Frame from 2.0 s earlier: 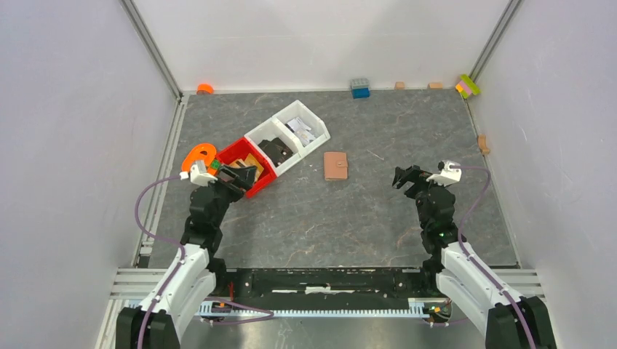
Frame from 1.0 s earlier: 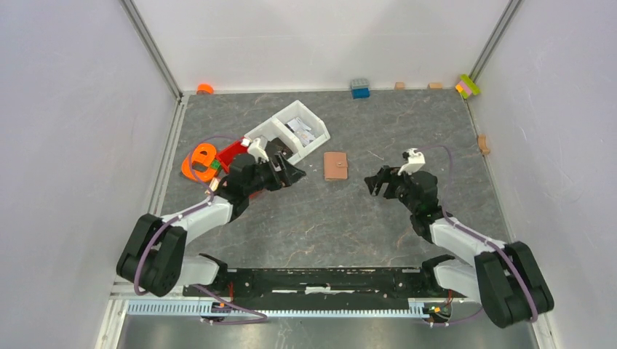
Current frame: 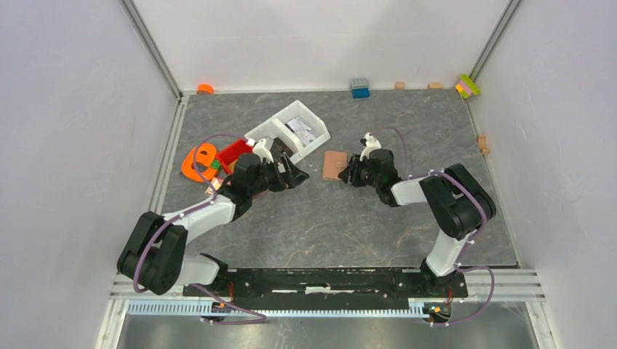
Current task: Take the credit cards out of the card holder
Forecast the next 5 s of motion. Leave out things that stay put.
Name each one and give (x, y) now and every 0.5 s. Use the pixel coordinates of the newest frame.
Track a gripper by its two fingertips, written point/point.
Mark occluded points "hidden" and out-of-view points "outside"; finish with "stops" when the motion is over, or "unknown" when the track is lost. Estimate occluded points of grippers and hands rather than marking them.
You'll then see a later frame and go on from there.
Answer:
brown leather card holder: (335, 166) (333, 164) (331, 164) (329, 163) (328, 185) (328, 201) stops
robot's left gripper: (292, 178)/(308, 175) (296, 179)/(311, 175) (294, 177)/(310, 174) (293, 175)/(309, 172) (293, 177)/(309, 174) (303, 190)/(320, 189) (309, 197)/(323, 197) (314, 200)/(326, 199) (321, 199)/(322, 199) stops
robot's right gripper: (340, 175)/(345, 174) (338, 175)/(338, 175) (333, 165)/(355, 163) (328, 161)/(346, 157) (335, 175)/(339, 173) (335, 196)/(350, 189) (337, 196)/(348, 191) (333, 200)/(341, 197) (331, 199)/(343, 195) (326, 201)/(342, 193) (328, 198)/(345, 189)

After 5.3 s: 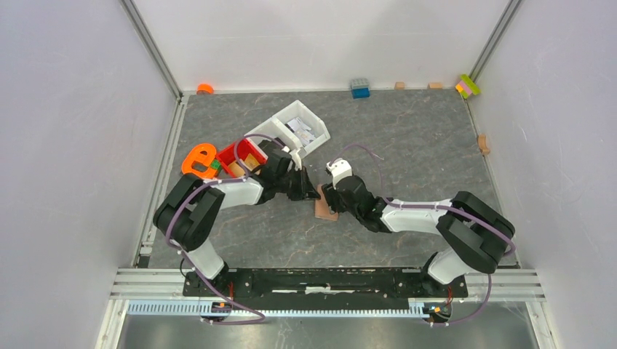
robot's right gripper: (328, 198)/(342, 191) (339, 188)/(343, 186) (327, 199)/(350, 189) (328, 199)/(347, 194) (323, 198)/(339, 196) (333, 194)/(342, 194) (329, 193)/(349, 191) (322, 193)/(335, 190) (328, 188)/(337, 187) (336, 183)/(345, 181) (336, 195)/(356, 189)

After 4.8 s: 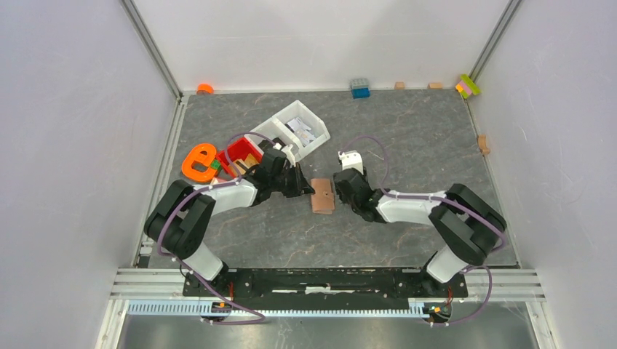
robot's right gripper: (343, 188)/(357, 185) (327, 192)/(344, 185) (323, 191)/(341, 183) (331, 191)/(345, 184) (327, 193)/(344, 184) (322, 189)/(337, 181) (323, 188)/(339, 181) (325, 187)/(341, 180) (335, 185)/(351, 179) (339, 189)/(355, 182) (329, 193)/(339, 187)

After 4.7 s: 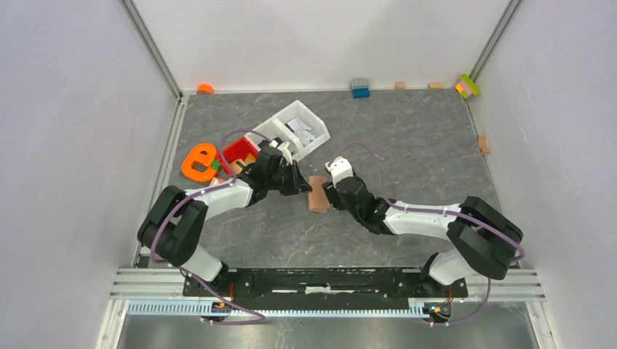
robot's left gripper: (310, 189)/(311, 189) (310, 189)/(311, 189) (303, 191)/(322, 189) (285, 179)/(305, 176) (297, 186)/(317, 187) (297, 192)/(317, 194) (305, 190)/(325, 193) (305, 195)/(317, 197) (308, 198)/(308, 198) stops
robot's right gripper: (331, 193)/(345, 185) (336, 190)/(336, 190) (334, 191)/(334, 191) (330, 191)/(331, 191) (332, 192)/(332, 192) (339, 191)/(339, 191) (335, 190)/(335, 190) (336, 190)/(336, 190) (345, 189)/(347, 188) (338, 193)/(348, 190) (325, 196)/(337, 191)

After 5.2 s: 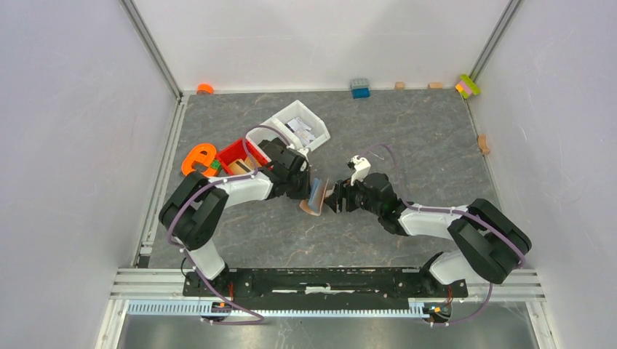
robot's left gripper: (312, 197)/(312, 197) (311, 198)/(311, 198) (316, 197)/(316, 197) (315, 200)/(315, 200) (314, 201)/(314, 201) (308, 196)/(322, 197) (310, 197)/(325, 198) (314, 201)/(316, 201) stops
robot's right gripper: (325, 199)/(339, 193) (322, 203)/(338, 194) (321, 206)/(335, 198) (323, 203)/(331, 198) (325, 200)/(328, 199) (329, 197)/(329, 197) (329, 198)/(329, 198) (329, 198)/(330, 197) (327, 199)/(328, 198) stops

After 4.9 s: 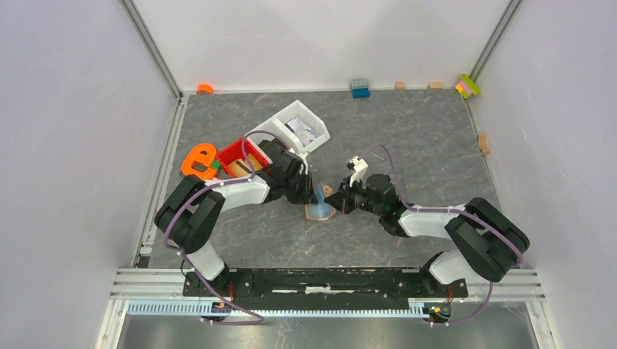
robot's left gripper: (314, 202)/(317, 202) (308, 201)/(323, 201) (309, 196)/(328, 197) (309, 200)/(328, 200) (313, 200)/(321, 200) stops

